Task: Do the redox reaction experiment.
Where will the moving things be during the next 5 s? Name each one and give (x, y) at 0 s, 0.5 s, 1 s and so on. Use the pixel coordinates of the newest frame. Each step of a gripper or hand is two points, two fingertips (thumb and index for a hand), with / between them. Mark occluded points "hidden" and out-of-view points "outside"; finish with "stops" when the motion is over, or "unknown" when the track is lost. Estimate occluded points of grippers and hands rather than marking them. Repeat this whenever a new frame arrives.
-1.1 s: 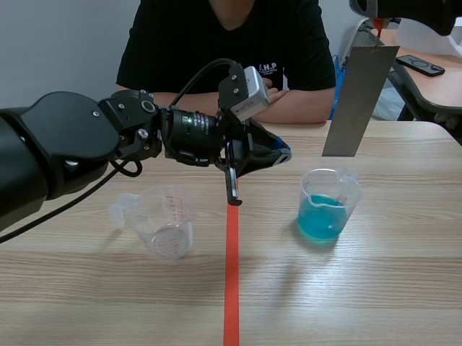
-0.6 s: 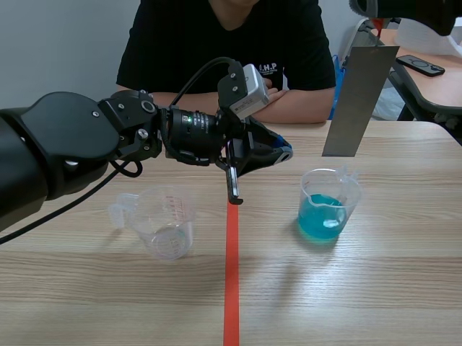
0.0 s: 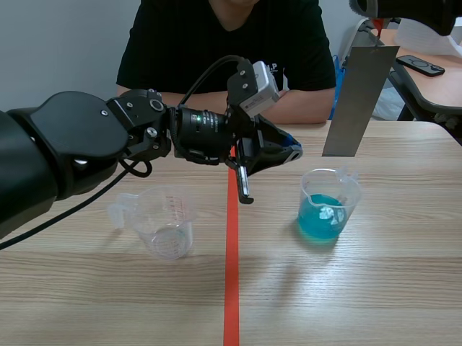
metal plate with red clip: (359, 96) (359, 96) (359, 96) (359, 95) (345, 79) (266, 79) (172, 99) (147, 134) (150, 150) (160, 172) (158, 200)
robot's left gripper: (298, 149)/(298, 149) (182, 137)/(182, 137) (9, 188)/(9, 188) outside outside outside outside outside stops
robot's right gripper: outside outside outside outside outside outside outside (86, 43)/(88, 42) (96, 75)/(97, 74) (128, 108)/(129, 107) (123, 153)/(130, 147)

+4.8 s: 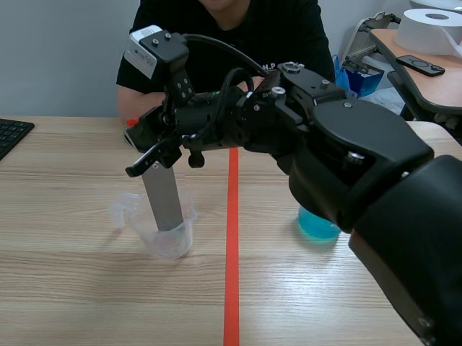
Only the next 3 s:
metal plate with red clip: (161, 190) (153, 216) (149, 227) stops
hand on the left: (262, 79)/(271, 84) (262, 79)/(271, 84) (262, 79)/(271, 84) (262, 79)/(271, 84) (257, 81)/(266, 87) (248, 85)/(258, 93) (240, 89)/(249, 99)
robot's right gripper: (126, 133)/(127, 132) (75, 200)/(112, 156) (11, 204)/(73, 140) (157, 165)/(212, 119) (250, 192)/(305, 129) (288, 225)/(353, 144) (293, 228)/(356, 148)

